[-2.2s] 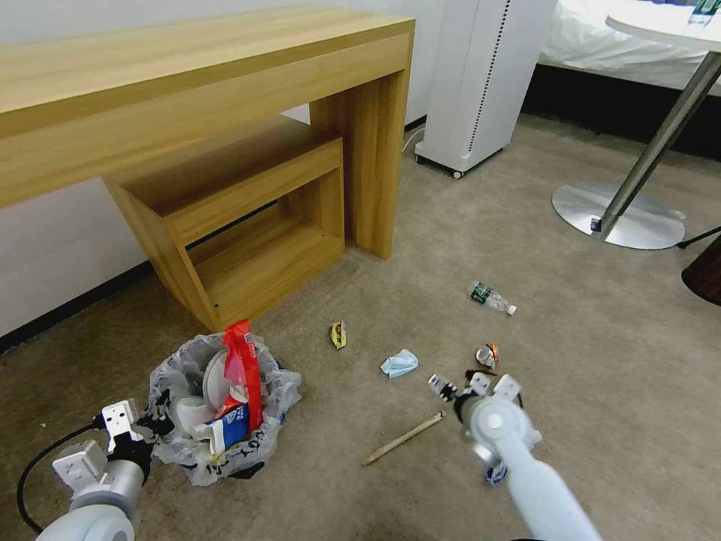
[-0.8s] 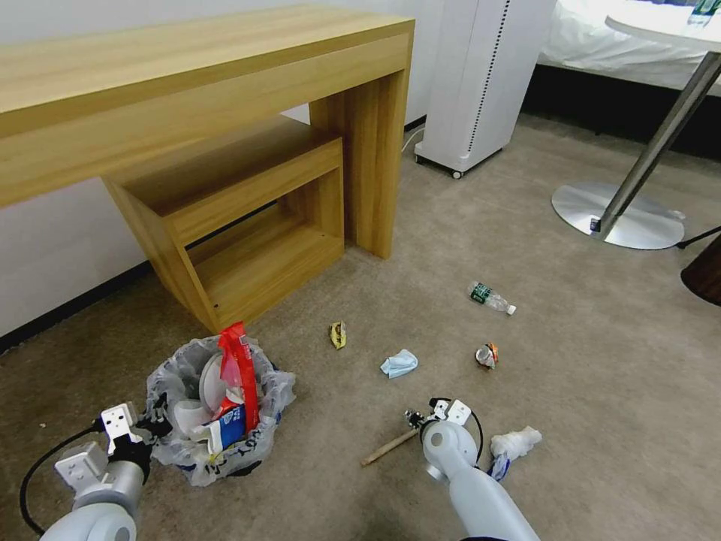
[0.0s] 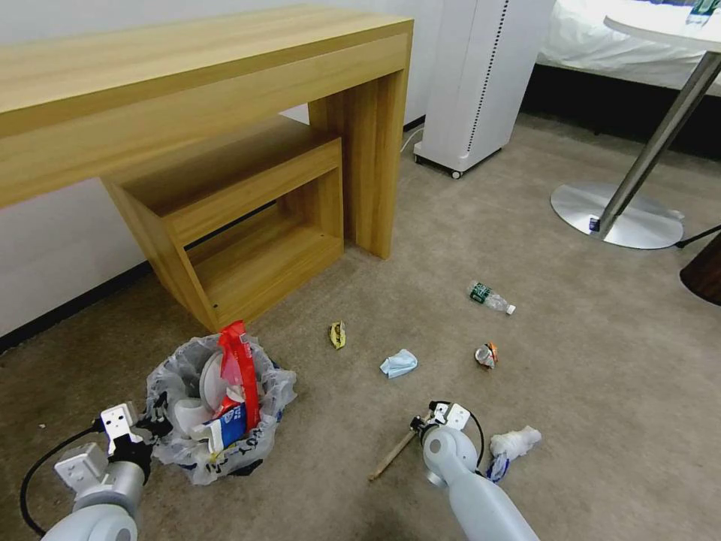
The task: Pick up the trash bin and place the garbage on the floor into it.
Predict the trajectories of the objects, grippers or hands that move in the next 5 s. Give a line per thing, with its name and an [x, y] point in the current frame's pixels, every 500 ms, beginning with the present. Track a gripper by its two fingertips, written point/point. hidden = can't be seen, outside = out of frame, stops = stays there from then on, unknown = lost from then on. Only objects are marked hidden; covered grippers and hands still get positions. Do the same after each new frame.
wooden stick: [401, 446] [412, 449] [387, 349] [345, 269] [250, 277] [205, 313] [216, 339] [225, 361] [229, 369] [225, 369] [220, 371]
robot's right gripper: [422, 426]/[418, 422] [424, 421]/[423, 421] [428, 346]/[428, 346] [342, 222]/[342, 222] [230, 246]/[230, 247] [187, 294]/[186, 294] [199, 330]/[198, 330] [214, 358]/[214, 358] [225, 356]/[216, 368] [224, 305]/[190, 335] [345, 215]/[307, 203]

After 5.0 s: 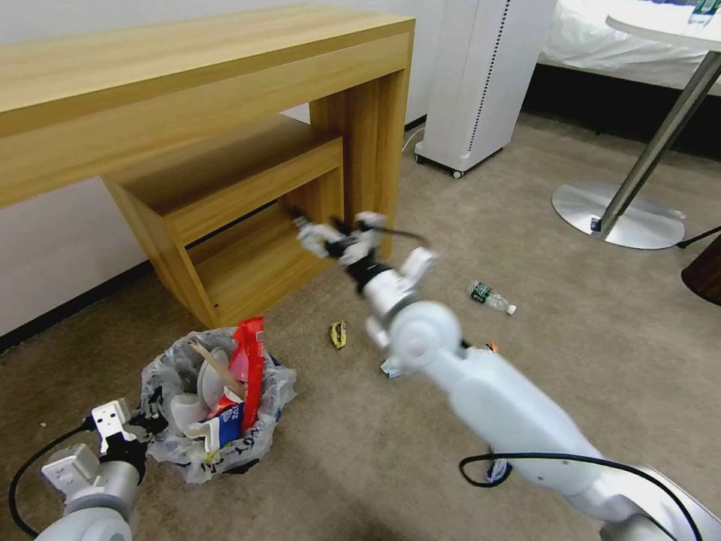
crumpled white and blue plastic bag: [510, 451] [510, 451] [510, 451] [510, 451] [510, 451] [510, 450] [509, 448] [507, 424] [505, 367] [504, 311] [380, 260]
robot's left gripper: [159, 390]/[160, 389] [164, 384]/[165, 384] [172, 384]/[173, 384] [174, 388]/[175, 388] [172, 393]/[173, 393] stops
robot's right gripper: [345, 215]/[307, 203] [478, 224]/[443, 208] [526, 298]/[491, 277] [514, 407]/[485, 374] [505, 479]/[473, 442] [512, 473]/[479, 439] [516, 468]/[486, 438] [510, 450]/[494, 436] [508, 443]/[508, 443] [505, 344]/[505, 344] [361, 244]/[361, 244]

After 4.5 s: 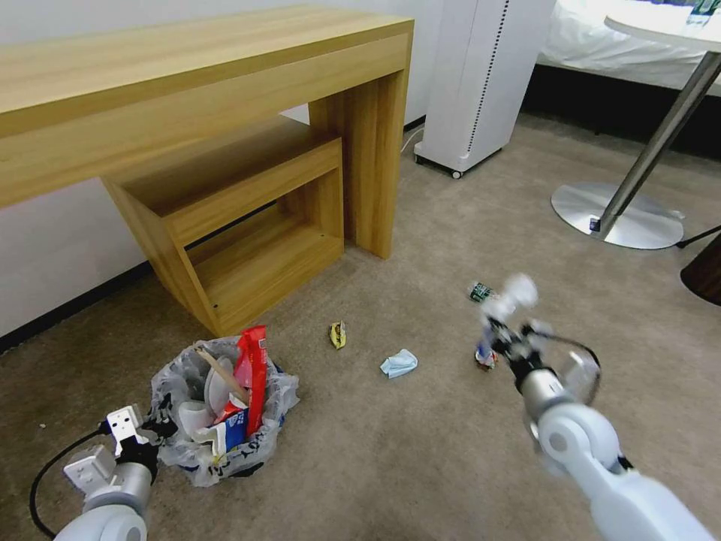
crumpled white and blue plastic bag: [504, 311] [380, 260] [271, 283] [227, 344] [218, 380] [217, 388] [216, 395] [214, 397] [211, 394] [210, 396] [209, 403]
robot's right gripper: [505, 344]/[505, 344] [361, 244]/[361, 244] [273, 285]/[273, 285] [226, 347]/[225, 347] [233, 391]/[233, 391] [229, 402]/[229, 402] [219, 402]/[219, 402] [217, 397]/[208, 405] [215, 386]/[182, 419] [222, 385]/[179, 429] [222, 305]/[173, 338]

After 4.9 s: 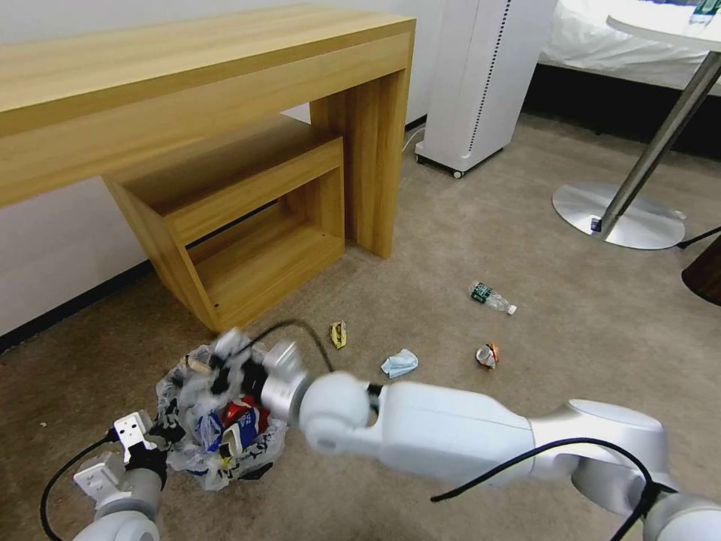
crumpled white and blue plastic bag: [208, 403] [210, 400] [213, 396] [220, 394] [223, 395] [223, 396] [221, 396] [222, 398] [225, 400] stops
light blue face mask: [399, 363] [399, 363] [399, 363] [399, 363] [399, 363] [392, 363] [383, 362] [383, 382] [385, 406] [386, 429] [386, 429]
robot's left gripper: [175, 402]/[175, 402] [169, 398]/[170, 398] [168, 391]/[168, 391] [175, 388]/[175, 387] [178, 386]/[179, 386] [178, 387]/[178, 386] [175, 388]/[175, 387] [173, 387]/[174, 387] [184, 387]/[184, 387] stops
robot's right gripper: [211, 354]/[165, 396] [353, 187]/[307, 192] [522, 172]/[479, 166] [564, 247]/[515, 240] [578, 300]/[524, 292] [581, 310]/[526, 302] [583, 308]/[528, 300] [579, 312]/[524, 305] [578, 311]/[523, 305] [565, 309]/[511, 303] [561, 312]/[509, 304]

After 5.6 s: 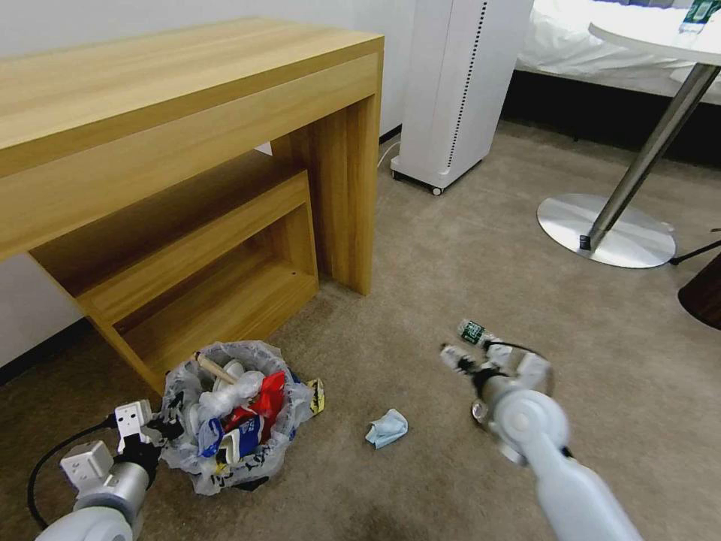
light blue face mask: [386, 429] [386, 429] [386, 429] [386, 429] [391, 431] [392, 424] [364, 347] [283, 335] [224, 383] [234, 394] [241, 379]
robot's right gripper: [470, 371]/[436, 349] [424, 422]/[390, 403] [402, 428]/[367, 413] [396, 433]/[370, 424] [395, 431]/[389, 429] [396, 420]/[396, 420] [377, 318]/[377, 318] [285, 318]/[284, 318] [223, 383]/[223, 383] [242, 395]/[235, 398] [252, 382]/[219, 397]

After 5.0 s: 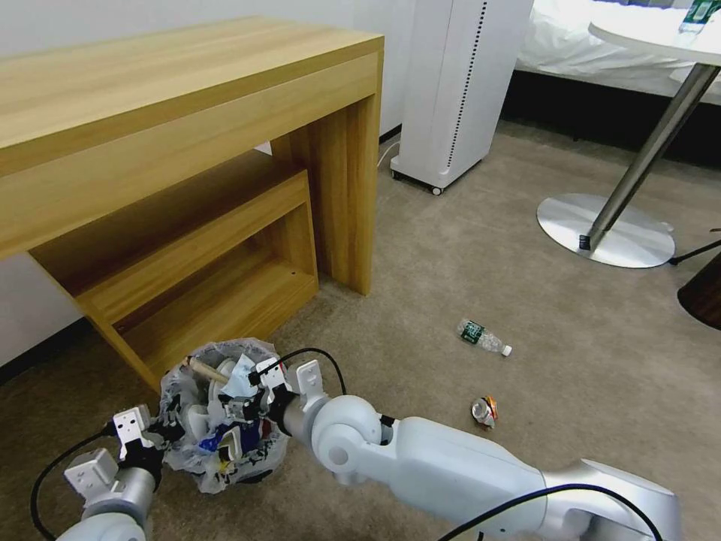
trash bin with plastic liner: [230, 415] [231, 417] [232, 416] [232, 415] [232, 415] [228, 418] [221, 424] stops
wooden stick: [219, 378] [217, 380] [217, 380] [217, 379] [216, 380] [210, 383] [203, 387] stops
crumpled white and blue plastic bag: [220, 414] [221, 415] [222, 413] [221, 413] [221, 414] [218, 416] [212, 421] stops
light blue face mask: [241, 379] [247, 361] [250, 362] [252, 365] [249, 367] [241, 373] [234, 378] stops
robot's left gripper: [178, 398]/[179, 398] [178, 400]/[178, 400] [179, 400]/[180, 400] [180, 398]/[180, 397] [178, 400]/[179, 399] [171, 402]/[172, 402] [164, 407]/[165, 407] [159, 411]/[160, 411] [166, 412]/[167, 411] stops
robot's right gripper: [252, 382]/[219, 397] [262, 360]/[214, 380] [256, 355]/[207, 375] [235, 386]/[185, 413] [207, 346]/[153, 372] [323, 204]/[281, 208] [428, 186]/[392, 183] [468, 226]/[430, 221] [483, 320]/[448, 305] [530, 411]/[487, 397] [520, 419]/[479, 414]

